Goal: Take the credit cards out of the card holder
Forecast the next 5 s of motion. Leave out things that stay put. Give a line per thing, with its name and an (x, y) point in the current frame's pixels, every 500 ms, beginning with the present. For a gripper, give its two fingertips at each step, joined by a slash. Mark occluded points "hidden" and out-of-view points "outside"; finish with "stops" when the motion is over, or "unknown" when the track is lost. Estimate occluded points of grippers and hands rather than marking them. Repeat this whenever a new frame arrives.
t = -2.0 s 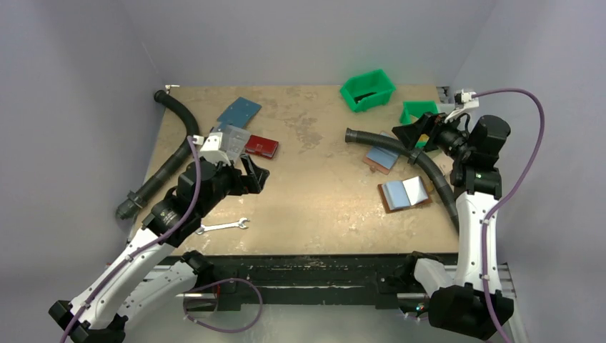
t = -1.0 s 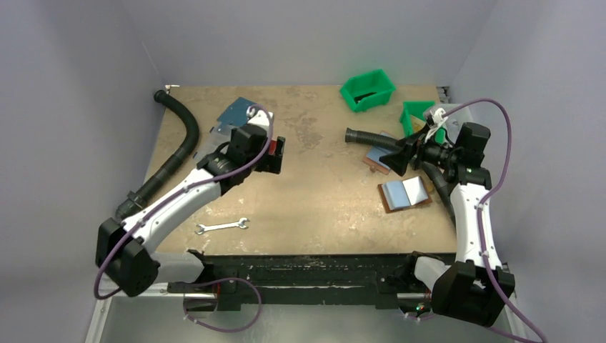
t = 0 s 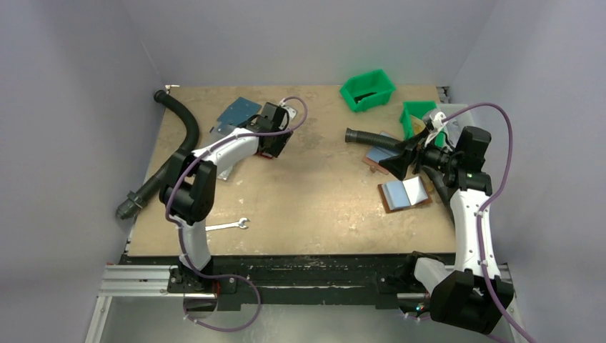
red card holder: (261, 146) (261, 146) (261, 146) (261, 146) (289, 169) (314, 194) (320, 203) (320, 203) (320, 202) (318, 199) (315, 196)
robot's left gripper: (260, 141)/(274, 150) (272, 146)/(281, 155) (268, 142)/(275, 149) (273, 146)/(274, 147) (300, 161)/(301, 162) (331, 199)/(331, 199) (308, 195)/(323, 202) (267, 201)/(292, 205) (263, 202)/(288, 203) (262, 204)/(286, 204) (260, 201)/(282, 200)
robot's right gripper: (380, 161)/(396, 145) (380, 161)/(395, 146) (380, 161)/(395, 146) (380, 161)/(395, 146) (380, 161)/(395, 146) (379, 161)/(395, 147) (372, 173)/(385, 156) (338, 215)/(336, 186) (325, 224)/(320, 204) (322, 208)/(322, 207) (314, 200)/(314, 199)

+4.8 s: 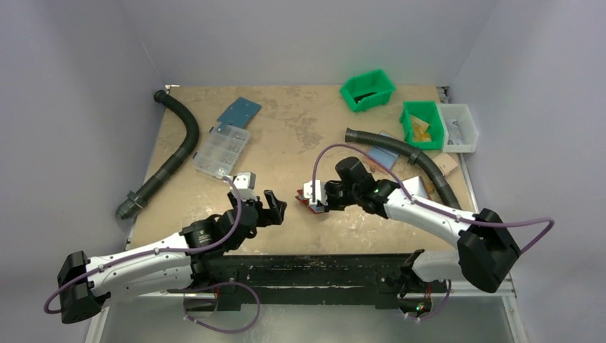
red card holder: (313, 198) (318, 191) (318, 191) (318, 191) (318, 191) (318, 191) (318, 191) (314, 199) (308, 208) stops
robot's left gripper: (261, 202)/(285, 203) (259, 201)/(282, 200) (271, 209)/(294, 210) (281, 205)/(298, 202) (281, 211)/(295, 203) (284, 212)/(298, 204) (284, 212)/(299, 204) (292, 208)/(305, 199) (281, 202)/(297, 195) (276, 203)/(294, 200) (277, 218)/(293, 208)
robot's right gripper: (317, 203)/(317, 202) (334, 182)/(342, 173) (333, 181)/(341, 165) (320, 173)/(325, 164) (325, 171)/(328, 169) (329, 175)/(331, 174) (330, 180)/(332, 179) (325, 189)/(326, 188) (319, 204)/(320, 202) (320, 192)/(320, 181) (304, 215)/(304, 200)

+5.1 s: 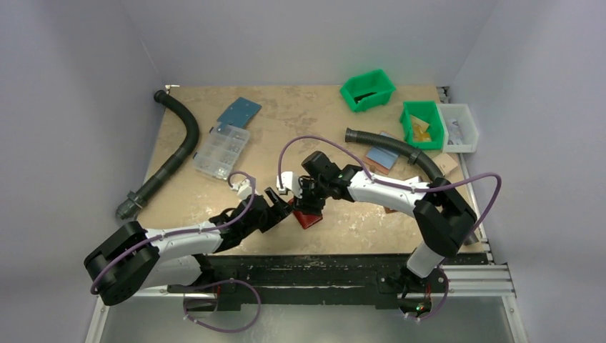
robot's left gripper: (278, 217)/(293, 207) (279, 218)/(291, 207) (280, 218)/(291, 207) (280, 219)/(291, 207) (280, 219)/(291, 208) (284, 218)/(296, 207) (287, 215)/(298, 205) (291, 213)/(301, 202) (297, 211)/(304, 201) (300, 206)/(302, 204) (286, 201)/(297, 196)
robot's right gripper: (304, 213)/(305, 197) (304, 210)/(306, 195) (304, 211)/(306, 193) (304, 217)/(305, 199) (306, 209)/(307, 198) (306, 203)/(307, 200) (311, 201)/(311, 198) (310, 199)/(311, 197) (309, 200)/(310, 199) (316, 191)/(317, 190) (319, 185)/(320, 184)

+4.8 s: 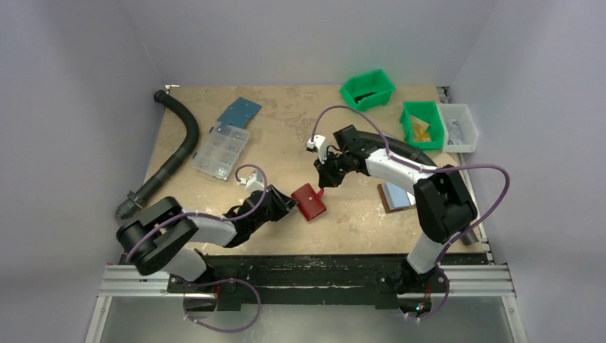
robot's left gripper: (292, 203)/(296, 201) (283, 199)/(299, 195) (285, 207)/(300, 203) (285, 210)/(301, 206) (284, 211)/(298, 207) (286, 211)/(297, 208) (303, 209)/(305, 209) (319, 204)/(320, 203) (323, 195)/(325, 194) (324, 189)/(326, 189) (324, 189)/(325, 188)
robot's right gripper: (320, 185)/(320, 184) (316, 185)/(316, 184) (314, 184)/(314, 183) (314, 181)/(314, 180) (336, 166)/(337, 165) (338, 170)/(345, 163) (329, 173)/(334, 165) (327, 176)/(332, 167) (327, 185)/(331, 165) (330, 192)/(335, 170) (328, 194)/(334, 184)

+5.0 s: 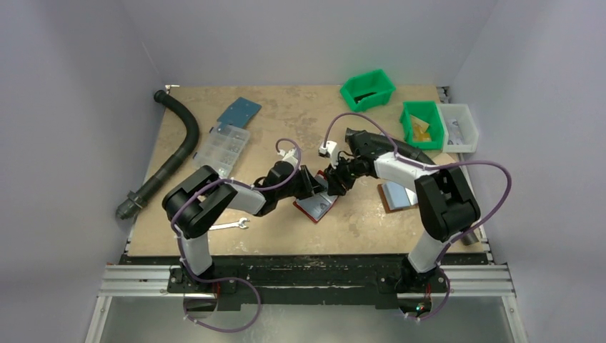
robot's left gripper: (323, 189)/(325, 188) (301, 188)/(307, 187) (291, 202)/(299, 199) (306, 199)/(312, 197) (308, 196)/(313, 194) (294, 200)/(300, 199) (300, 202)/(305, 200) (303, 201)/(309, 199) (307, 198)/(312, 196) stops
robot's right gripper: (328, 193)/(333, 185) (328, 190)/(329, 190) (328, 179)/(332, 179) (334, 166)/(341, 160) (315, 190)/(315, 189) (313, 195)/(314, 194) (323, 187)/(325, 184) (322, 192)/(325, 189) stops

